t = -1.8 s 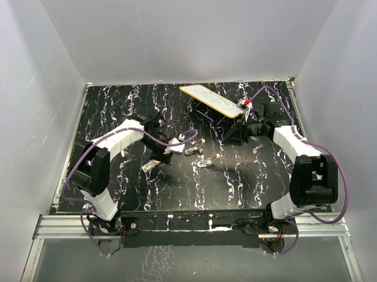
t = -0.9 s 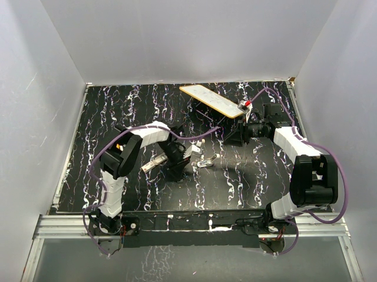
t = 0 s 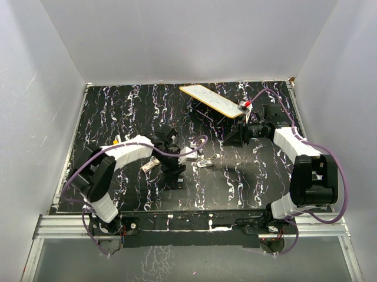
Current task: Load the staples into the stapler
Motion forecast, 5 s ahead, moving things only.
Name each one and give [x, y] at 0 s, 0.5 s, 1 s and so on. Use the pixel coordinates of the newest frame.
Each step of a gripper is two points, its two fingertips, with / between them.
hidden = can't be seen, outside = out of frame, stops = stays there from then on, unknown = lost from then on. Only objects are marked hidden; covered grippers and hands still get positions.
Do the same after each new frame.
silver staple strip: [180, 180] [180, 180] hidden hidden hidden hidden hidden hidden hidden hidden [183, 152]
robot's left gripper: [178, 173]/[178, 181] [185, 173]/[185, 181] [184, 177]/[184, 183] [184, 179]/[184, 182] [184, 180]/[184, 182] [184, 180]/[184, 182] [188, 172]/[188, 174] [193, 144]/[194, 145] stops
robot's right gripper: [223, 142]/[224, 139] [227, 140]/[229, 137] stops

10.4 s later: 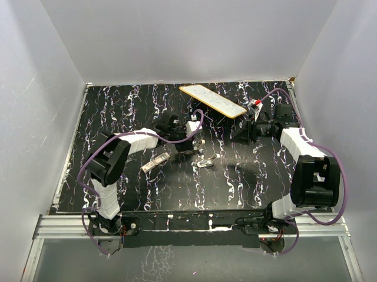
robot's left gripper: [193, 147]/[194, 148] [193, 148]/[194, 149] [192, 148]/[193, 152] [193, 142]/[195, 147] [192, 140]/[194, 146] [192, 142]/[194, 147] [191, 142]/[193, 148] [188, 134]/[191, 141] [159, 146]/[162, 151] [160, 150]/[158, 156] [163, 154]/[160, 158]

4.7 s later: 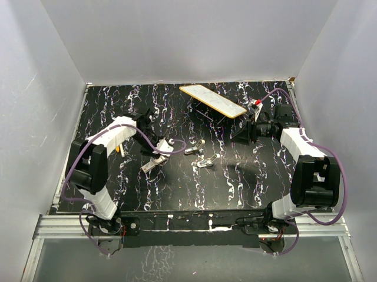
silver staple strip: [160, 159] [160, 159] [160, 159] [160, 159] [160, 159] [161, 159] [162, 159] [163, 158] [165, 155] [170, 143] [190, 138]
robot's left gripper: [162, 153]/[159, 158] [163, 154]/[160, 159] [165, 157]/[162, 161] [166, 158]/[163, 161] [166, 158]/[163, 161] [166, 159]/[164, 161] [166, 157]/[164, 160] [165, 157]/[164, 159] [165, 156]/[164, 157] [171, 144]/[171, 145] [192, 134]/[192, 135]
robot's right gripper: [230, 139]/[232, 136] [230, 139]/[232, 136] [230, 139]/[232, 136] [231, 139]/[233, 136] [231, 139]/[233, 136] [231, 139]/[233, 136] [231, 139]/[233, 136] [231, 139]/[233, 136] [231, 139]/[233, 136] [231, 139]/[233, 136] [221, 129]/[222, 124]

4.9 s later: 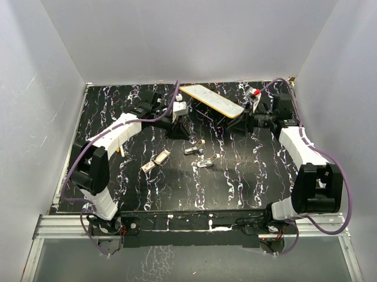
silver staple strip: [190, 139] [194, 130] [199, 122] [198, 122] [198, 122] [198, 123] [197, 127] hidden hidden hidden hidden
robot's left gripper: [189, 137]/[189, 138] [198, 126]/[198, 127] [198, 124]/[198, 125] [198, 125]/[198, 126] [198, 126]/[198, 126] [198, 126]/[198, 127] [196, 128]/[196, 131] [174, 124]/[176, 129] [153, 117]/[159, 121] stops
robot's right gripper: [225, 129]/[227, 125] [206, 126]/[207, 119] [200, 123]/[201, 120] [199, 122]/[199, 120] [198, 122]/[198, 121] [198, 122]/[198, 121] [199, 125]/[199, 124] [202, 140]/[203, 138] [197, 159]/[197, 157] [197, 161]/[197, 159] [198, 162]/[198, 160]

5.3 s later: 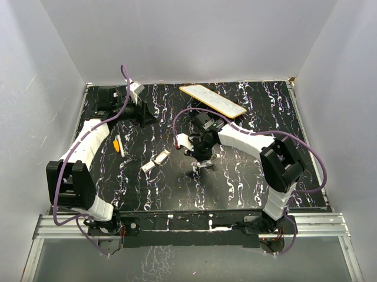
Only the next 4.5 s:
robot's left gripper: [151, 116]/[158, 121] [151, 116]/[158, 121] [151, 116]/[158, 121] [151, 116]/[158, 121] [151, 116]/[158, 121] [151, 118]/[158, 123] [169, 137]/[171, 146] [182, 158]/[182, 168] [166, 133]/[172, 151] [178, 149]/[180, 164]
robot's right gripper: [198, 161]/[198, 159] [199, 162]/[199, 160] [199, 162]/[199, 160] [200, 163]/[199, 161] [200, 164]/[199, 161] [198, 166]/[198, 158] [219, 143]/[224, 132] [229, 156]/[234, 146] [229, 153]/[235, 143] [225, 156]/[229, 147]

